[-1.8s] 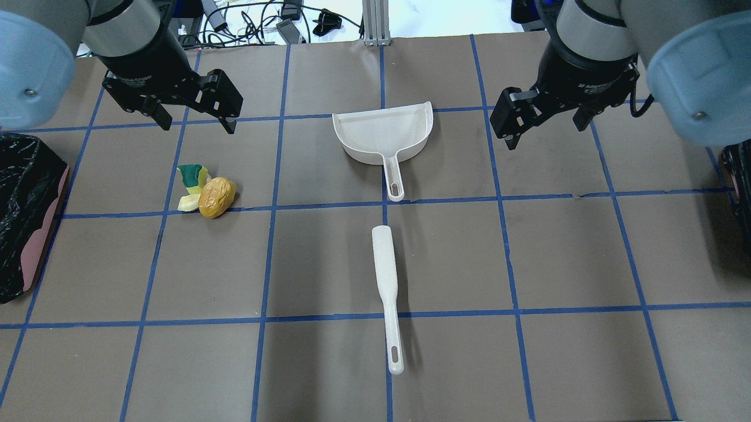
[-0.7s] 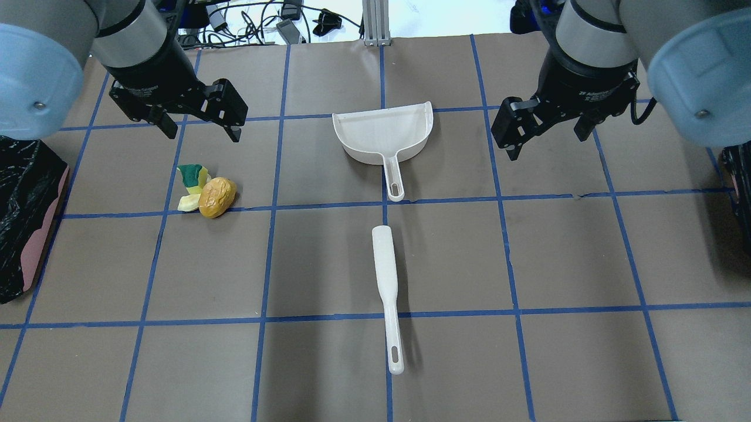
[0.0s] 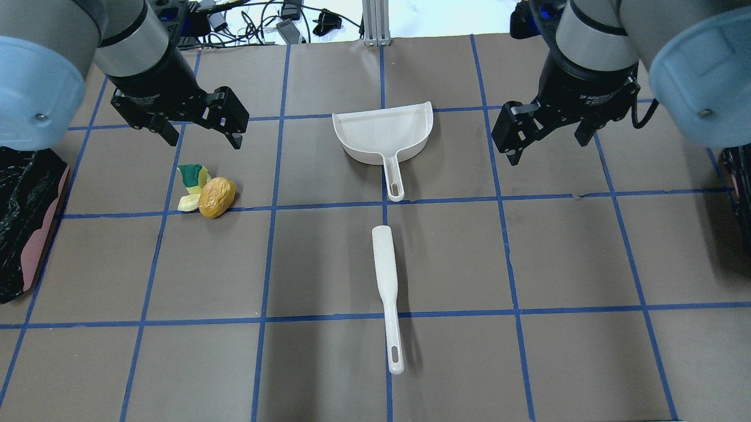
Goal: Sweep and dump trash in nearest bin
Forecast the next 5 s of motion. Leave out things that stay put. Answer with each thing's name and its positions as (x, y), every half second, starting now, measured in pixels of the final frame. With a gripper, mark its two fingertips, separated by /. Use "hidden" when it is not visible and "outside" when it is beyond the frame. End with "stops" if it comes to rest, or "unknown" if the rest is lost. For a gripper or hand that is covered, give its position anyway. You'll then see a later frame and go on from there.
white dustpan: (385, 138) (385, 138) (385, 138) (385, 138) (385, 138) (385, 138) (385, 138) (385, 138) (394, 139) (397, 131) (360, 100)
white hand brush: (387, 293) (387, 293) (387, 293) (387, 293) (387, 293) (387, 293) (387, 293) (387, 293) (388, 289) (390, 282) (391, 273)
robot's left gripper: (181, 143)/(239, 145) (181, 143)/(239, 145) (172, 111)/(228, 112) (207, 84)/(259, 83) (296, 106)/(342, 105) (354, 140)/(398, 139) (377, 172)/(420, 172) (382, 184)/(421, 183) (390, 187)/(413, 186) (392, 180)/(408, 179) (334, 118)/(350, 119)
robot's right gripper: (513, 159)/(577, 142) (491, 186)/(551, 171) (436, 251)/(492, 236) (409, 292)/(459, 277) (379, 316)/(425, 305) (369, 329)/(409, 321) (377, 349)/(408, 343) (384, 350)/(401, 346) (388, 344)/(402, 342) (393, 333)/(407, 331) (396, 335)/(410, 333)

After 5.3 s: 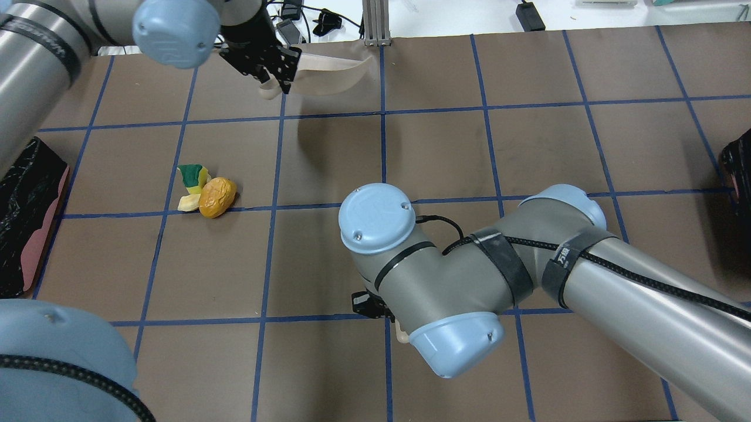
white dustpan: (319, 71) (233, 66) (153, 93) (92, 133) (86, 160) (104, 176) (114, 184) (121, 189) (128, 194) stops
white hand brush: (391, 264) (378, 214) (355, 168) (344, 147) (317, 140) (274, 159) (247, 176) (227, 191) (206, 206) (180, 209) (148, 209)
robot's left gripper: (273, 90)/(289, 91) (176, 76)/(191, 83) (71, 98)/(80, 109) outside outside (18, 153)/(14, 167) (39, 163)/(34, 177) (51, 170)/(45, 183) (54, 171)/(48, 184) stops
robot's right gripper: (395, 318)/(410, 316) (386, 274)/(401, 272) (361, 226)/(375, 224) (351, 204)/(365, 203) (318, 193)/(331, 193) (269, 207)/(282, 208) (241, 229)/(254, 231) (217, 243)/(229, 244) (197, 258)/(210, 260) (168, 259)/(181, 261) (124, 260)/(139, 262)

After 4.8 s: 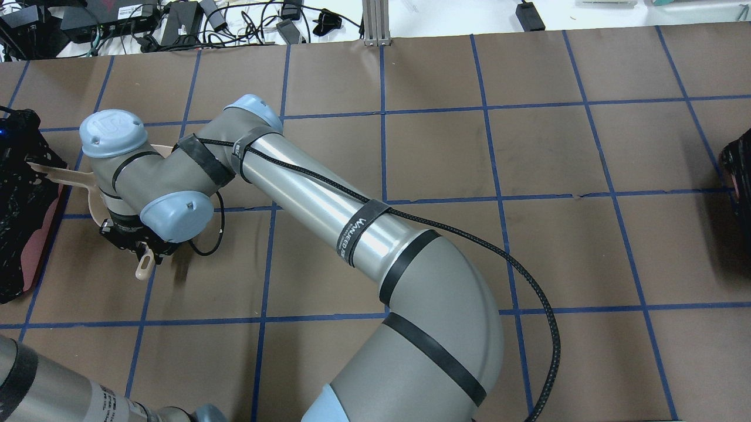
white dustpan: (131, 192) (132, 192) (143, 190) (155, 184) (166, 169) (114, 138) (42, 119) (0, 131) hidden hidden hidden
white hand brush: (163, 209) (132, 209) (156, 199) (196, 184) (264, 154) (330, 171) (374, 208) (382, 249) (381, 267) (379, 285) (381, 282)
golden bread roll: hidden hidden hidden (183, 212) (191, 194) (145, 160) (72, 135) (4, 141) hidden hidden hidden
green and yellow sponge: hidden hidden hidden hidden (183, 172) (132, 143) (53, 121) hidden hidden hidden hidden
pale yellow food scrap: hidden hidden hidden hidden (183, 158) (127, 131) (49, 110) hidden hidden hidden hidden
robot's left gripper: (57, 172)/(52, 186) (60, 173)/(54, 186) (66, 175)/(61, 188) (84, 174)/(80, 188) (93, 175)/(90, 188) (43, 153)/(44, 166) outside outside outside outside outside
robot's right gripper: (147, 259)/(161, 260) (105, 259)/(121, 262) (105, 250)/(121, 253) (171, 242)/(186, 243) (244, 209)/(259, 208) (335, 228)/(351, 227) (378, 270)/(393, 269) (386, 312)/(400, 311) (381, 335)/(396, 334) stops

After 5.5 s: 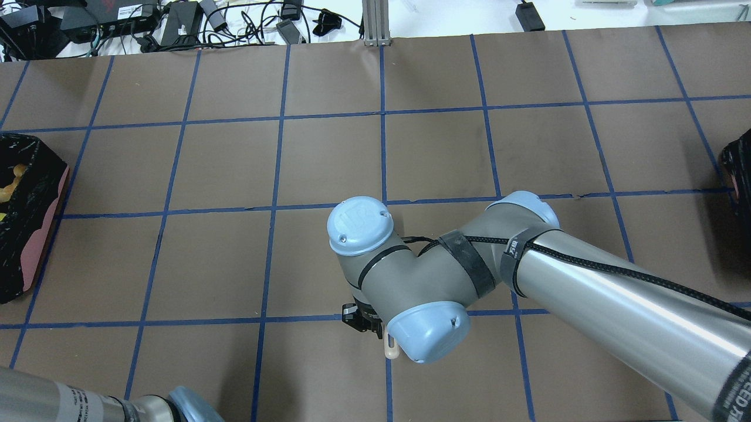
white dustpan: hidden hidden (33, 68) (120, 64) (198, 64) (260, 77) (312, 96) (354, 112) (376, 121) (376, 125) (382, 127)
robot's left gripper: outside outside outside (39, 82)/(54, 92) (139, 88)/(155, 93) (201, 100)/(218, 104) (259, 119)/(276, 123) (315, 139)/(332, 142) (349, 154)/(366, 156) (353, 158)/(369, 159) (364, 162)/(381, 162)
robot's right gripper: (383, 334)/(399, 333) (371, 332)/(410, 330) (364, 327)/(411, 324) (357, 317)/(406, 314) (359, 269)/(409, 263) (416, 184)/(467, 170) (522, 106)/(580, 90) (528, 105)/(589, 97) (477, 137)/(534, 127) (474, 147)/(531, 137) (475, 144)/(534, 134)

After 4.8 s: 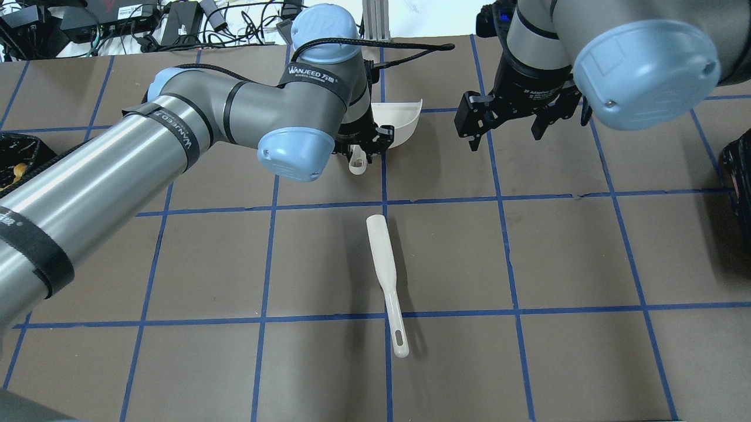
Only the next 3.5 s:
white dustpan: (374, 127) (386, 130) (393, 137) (398, 142) (399, 146) stops
robot's left gripper: (355, 160)/(371, 160) (372, 165)/(388, 164) (378, 173)/(395, 172) (386, 178)/(402, 178) (373, 170)/(410, 170) (321, 143)/(368, 140) (232, 112)/(283, 107) (137, 105)/(196, 104)

